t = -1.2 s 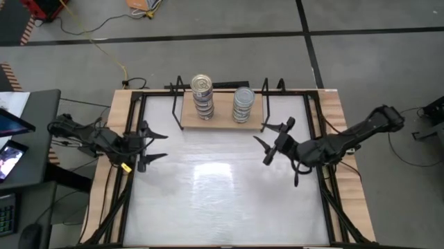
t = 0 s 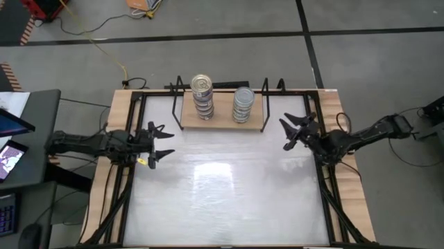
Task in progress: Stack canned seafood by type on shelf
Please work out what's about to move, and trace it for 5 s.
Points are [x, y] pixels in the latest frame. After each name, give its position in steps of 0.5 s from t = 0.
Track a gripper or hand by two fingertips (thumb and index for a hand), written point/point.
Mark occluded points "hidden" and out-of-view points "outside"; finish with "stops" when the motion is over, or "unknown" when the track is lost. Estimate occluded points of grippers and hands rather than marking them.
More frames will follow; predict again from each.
human hand: outside outside outside outside outside outside outside outside outside [9, 248]/[17, 239] [11, 246]/[24, 231]
robot's right gripper: [279, 120]/[283, 114] [285, 121]/[289, 116] [281, 125]/[283, 120] [278, 129]/[280, 125] [274, 136]/[275, 132] stops

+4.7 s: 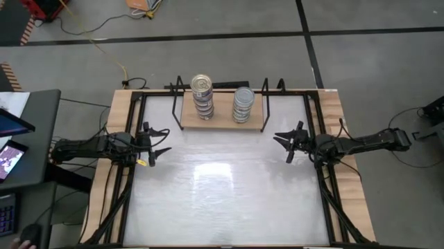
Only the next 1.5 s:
human hand: [9, 248]/[17, 239] [12, 244]/[28, 225] stops

